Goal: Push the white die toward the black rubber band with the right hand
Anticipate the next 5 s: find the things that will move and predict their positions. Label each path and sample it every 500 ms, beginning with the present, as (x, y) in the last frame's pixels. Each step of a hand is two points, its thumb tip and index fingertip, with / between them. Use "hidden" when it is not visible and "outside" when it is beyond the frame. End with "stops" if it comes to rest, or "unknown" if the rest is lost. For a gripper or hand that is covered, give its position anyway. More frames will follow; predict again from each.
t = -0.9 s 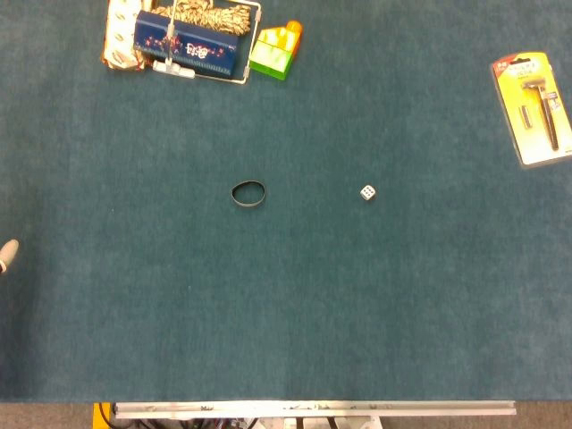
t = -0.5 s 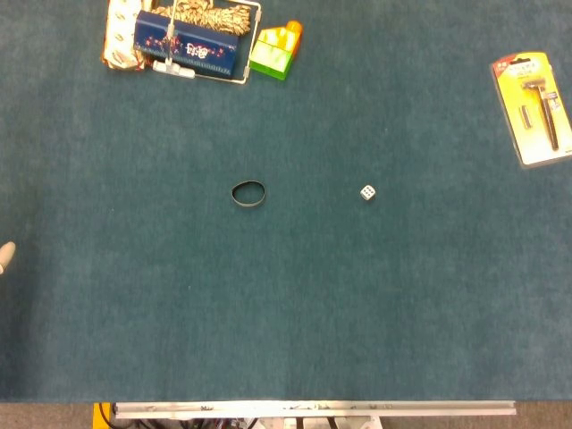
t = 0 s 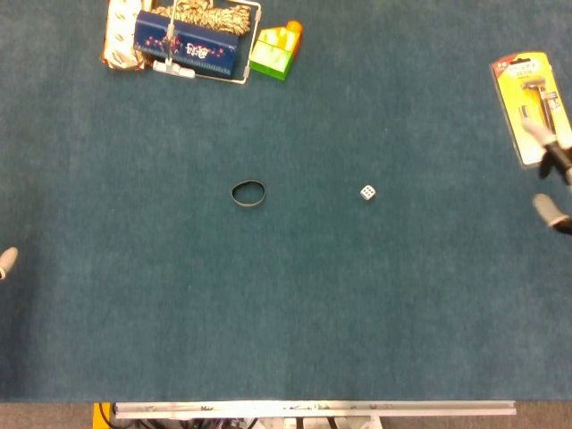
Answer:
white die: (367, 192) (367, 192) (367, 192) (367, 192) (367, 192) (360, 198) (355, 201) (353, 203) (344, 212) stops
right robot hand: (538, 198)/(525, 122) (479, 192)/(445, 142) (435, 199)/(395, 164) (419, 209)/(384, 180) (415, 206)/(384, 180) (400, 220)/(366, 193) (396, 223)/(359, 195) (393, 223)/(358, 195) (382, 232)/(347, 206) (409, 208)/(371, 171) outside

